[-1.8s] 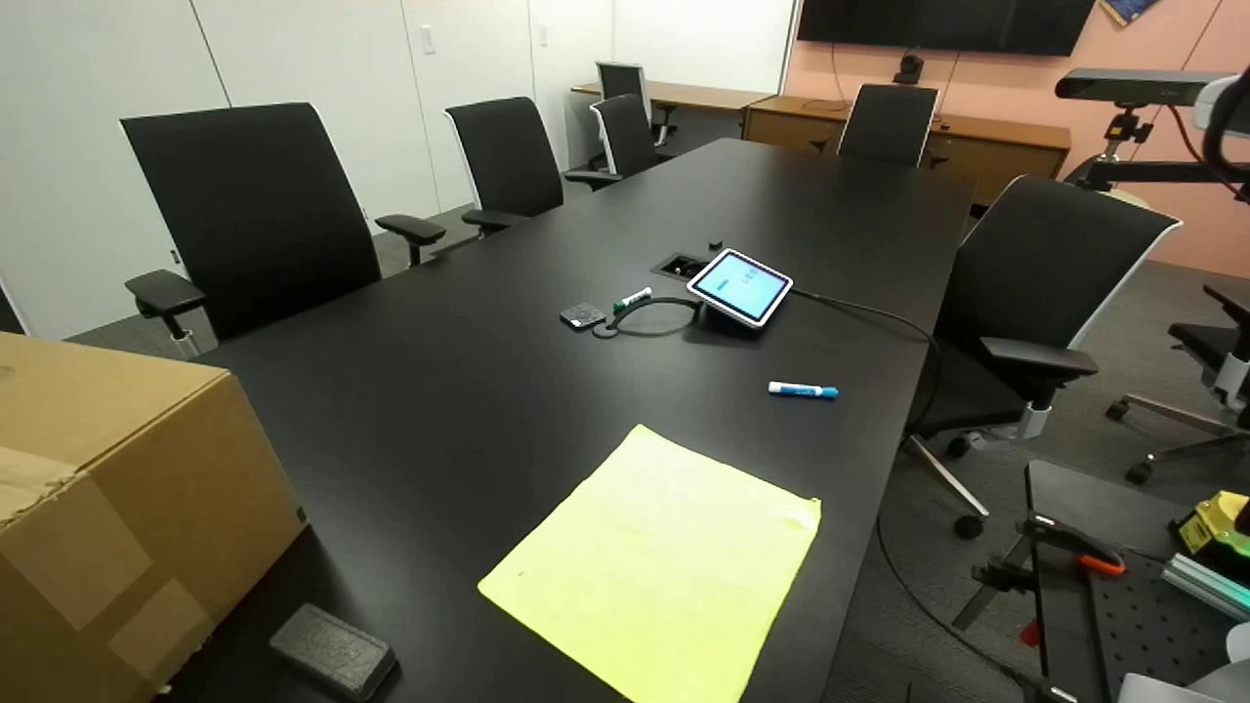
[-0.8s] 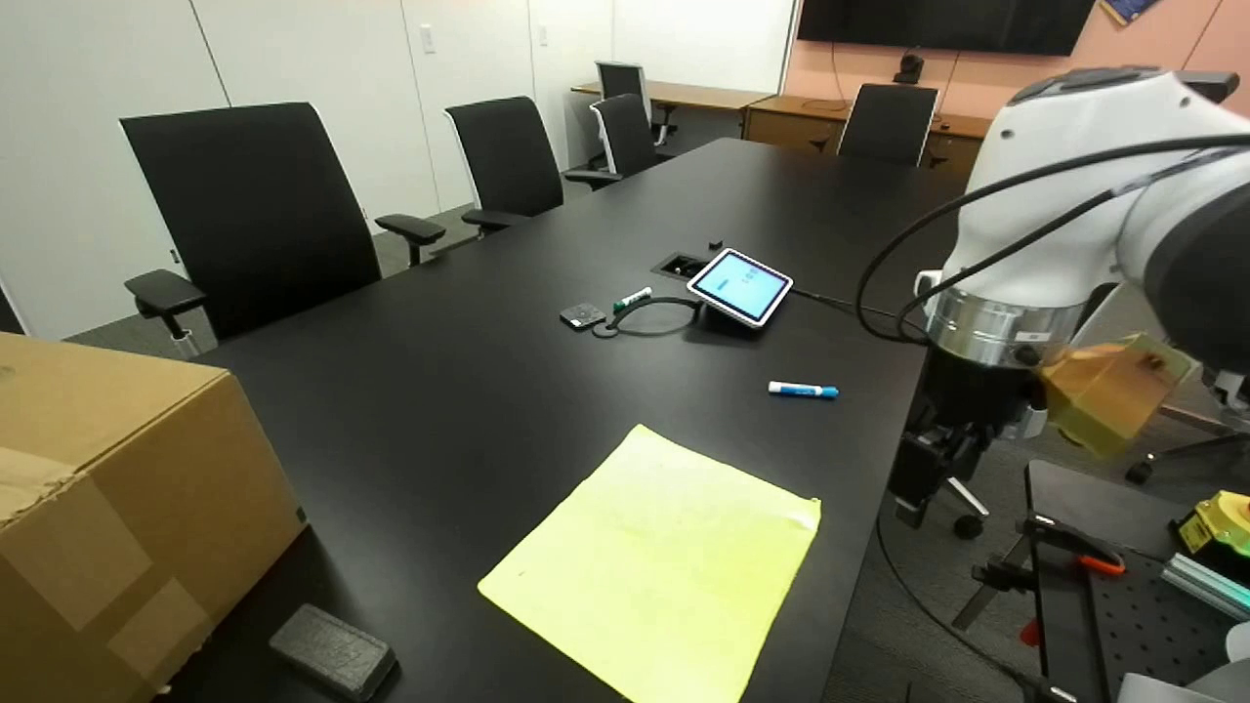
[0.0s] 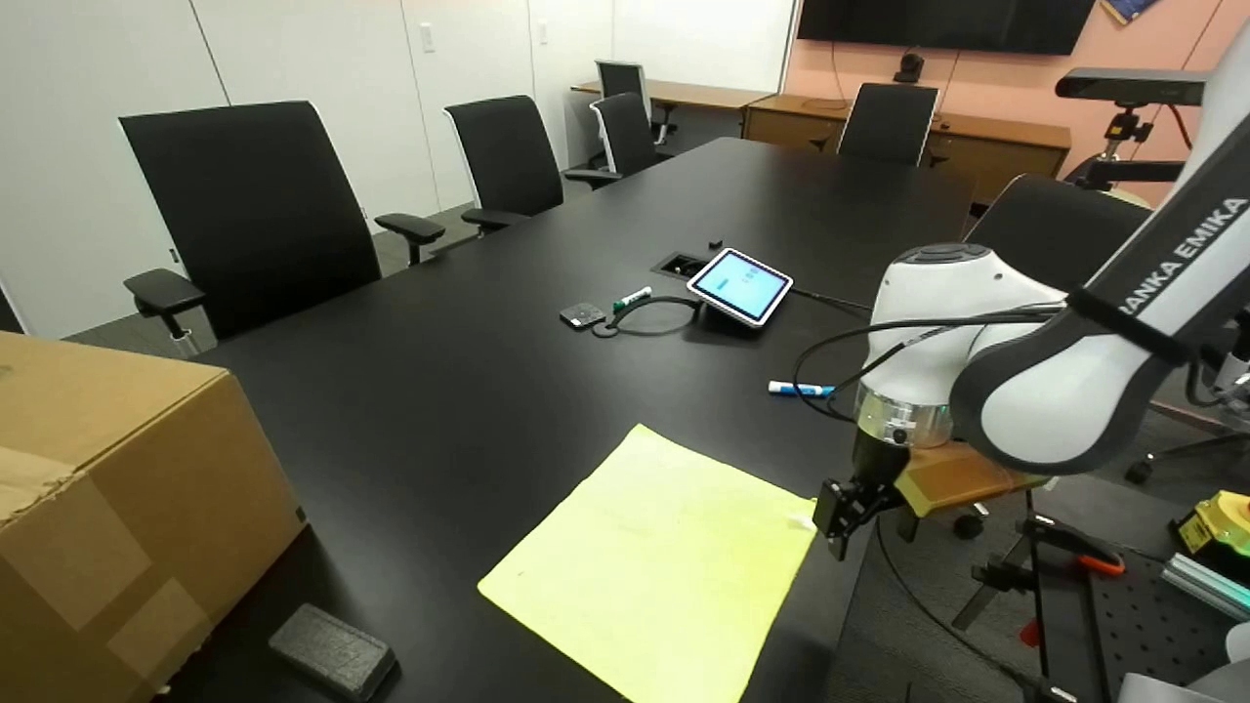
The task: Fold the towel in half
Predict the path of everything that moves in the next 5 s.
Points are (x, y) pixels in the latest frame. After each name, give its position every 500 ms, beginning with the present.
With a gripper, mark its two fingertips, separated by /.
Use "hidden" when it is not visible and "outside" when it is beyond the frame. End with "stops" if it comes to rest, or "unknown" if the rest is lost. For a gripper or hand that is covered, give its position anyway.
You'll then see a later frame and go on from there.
yellow towel: (658, 570) (658, 570) (658, 570) (658, 570) (658, 570) (661, 569) (671, 569) (685, 570) (689, 570) (680, 568) (664, 564)
gripper: (901, 536)/(839, 555) (865, 531)/(801, 539) (842, 505)/(781, 511) (827, 507)/(768, 515) (825, 513)/(767, 520) (821, 517)/(770, 522) (804, 525)/(780, 527) (820, 542)/(814, 543) (840, 551)/(833, 552) (794, 497)/(788, 497) (745, 448)/(739, 449)

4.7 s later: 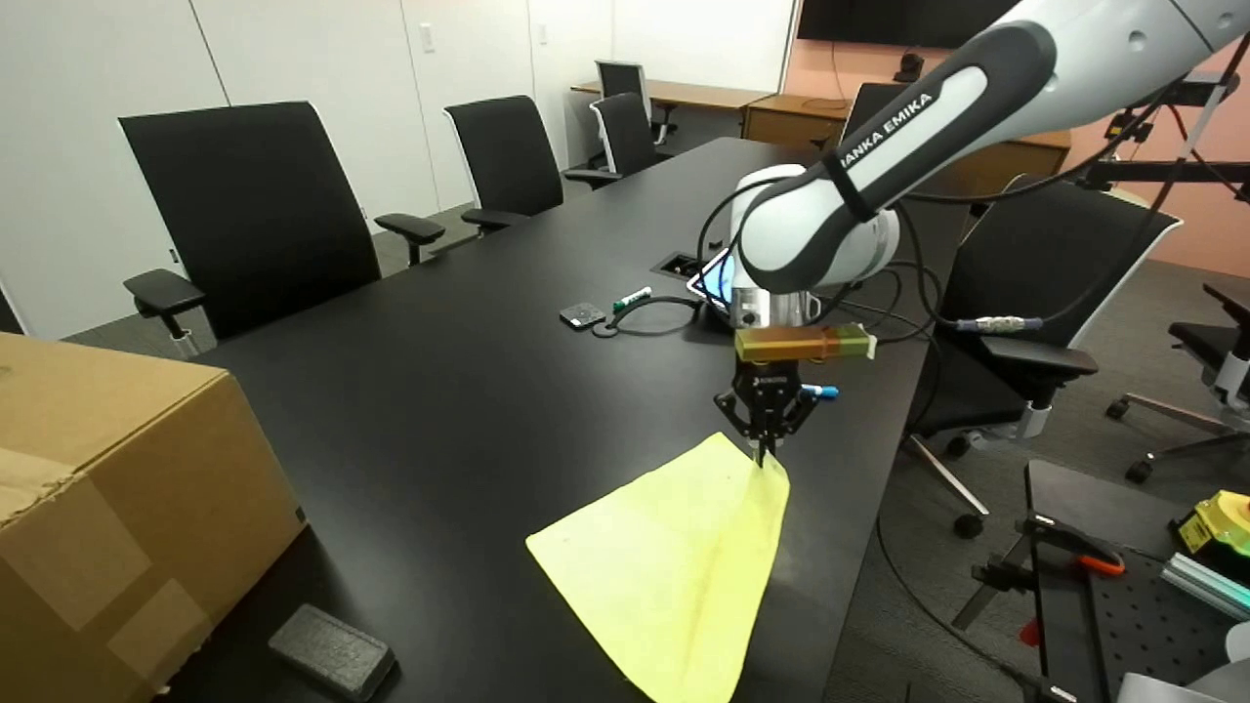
yellow towel: (670, 566) (659, 563) (655, 546) (654, 538) stops
gripper: (770, 465)/(765, 465) (731, 458)/(727, 459) (725, 465)/(721, 466) (715, 446)/(700, 446) (703, 444)/(655, 445) (710, 445)/(647, 461) (722, 472)/(671, 509) (714, 480)/(686, 531) (665, 506)/(655, 565) (638, 541)/(644, 602) (648, 540)/(659, 596)

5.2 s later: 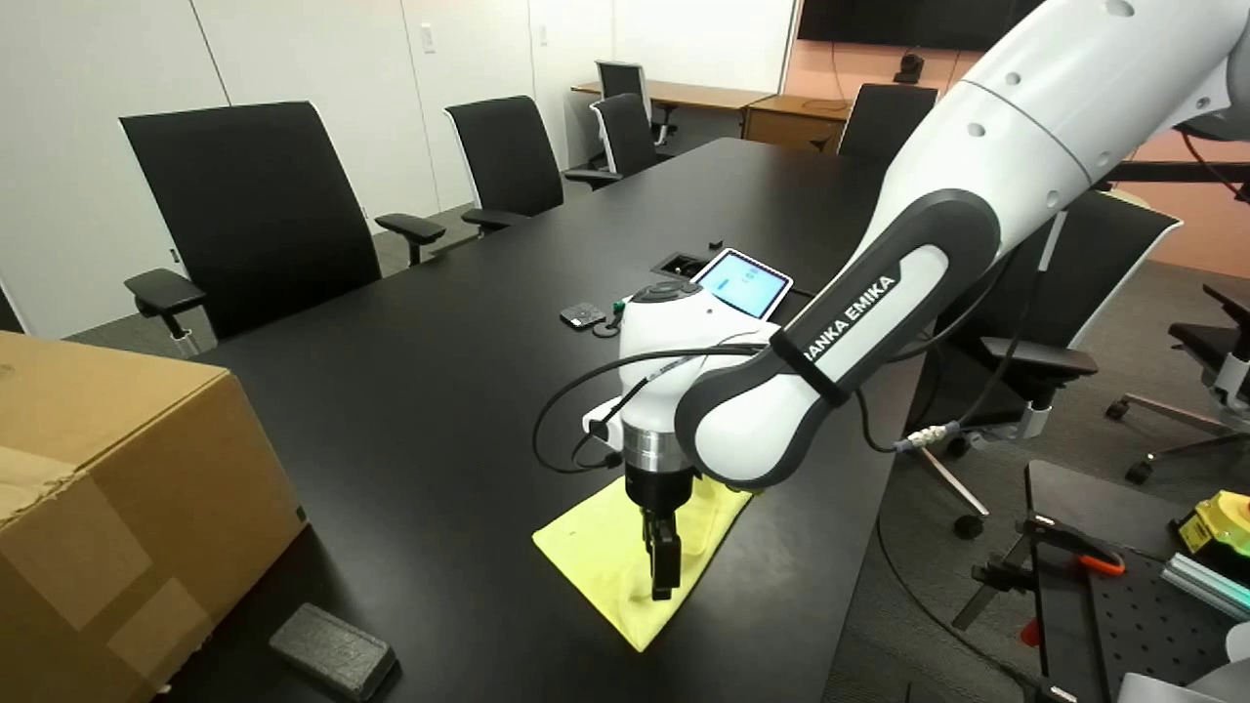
yellow towel: (654, 535) (654, 535) (654, 535) (654, 535) (653, 534) (644, 526) (632, 518) (618, 510) (597, 496) (587, 489) (567, 462)
gripper: (650, 540)/(661, 595) (660, 540)/(670, 593) (669, 533)/(677, 582) (666, 549)/(669, 570) (662, 553)/(662, 555) (651, 532)/(652, 534) (625, 507)/(626, 509) (598, 500)/(599, 502) (560, 476)/(561, 478) (547, 479)/(547, 481) (531, 425)/(530, 427)

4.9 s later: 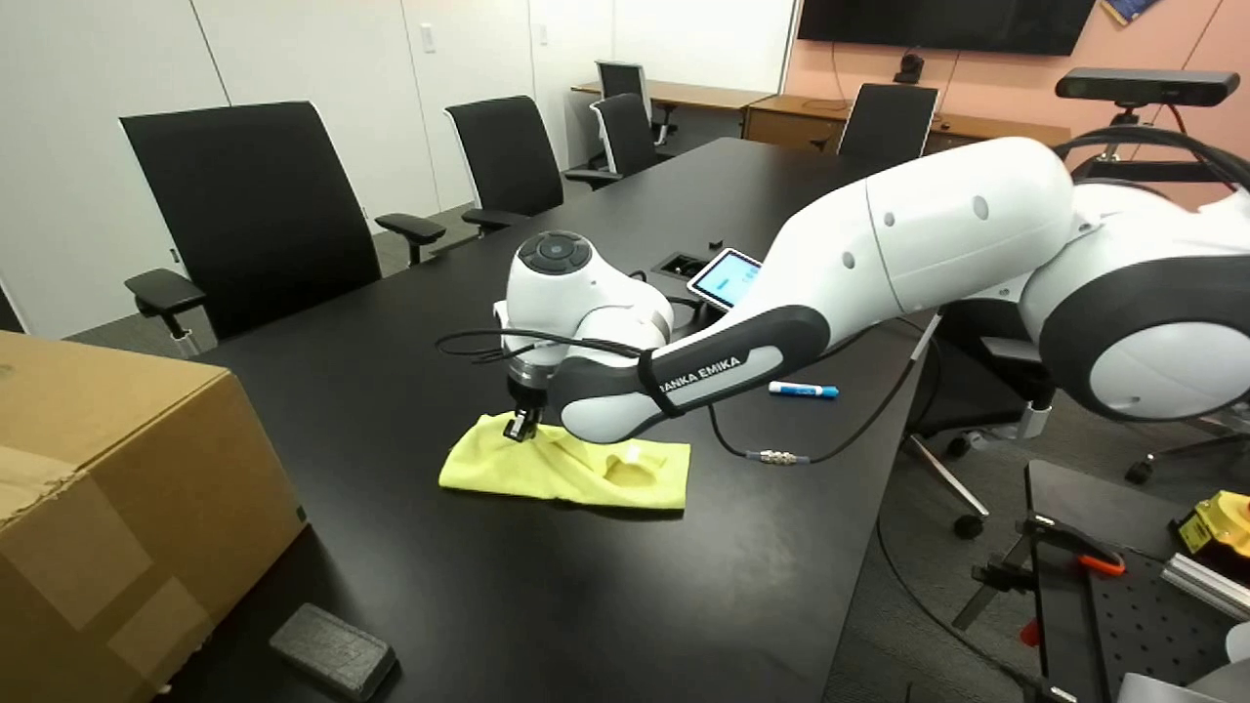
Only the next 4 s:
yellow towel: (564, 465) (584, 440) (600, 434) stops
gripper: (530, 432)/(529, 434) (574, 396)/(573, 397) (611, 375)/(600, 385) (614, 352)/(584, 381) (677, 326)/(641, 361) (748, 292)/(713, 331) (845, 264)/(818, 309) (982, 265)/(968, 316) (1050, 259)/(1035, 310)

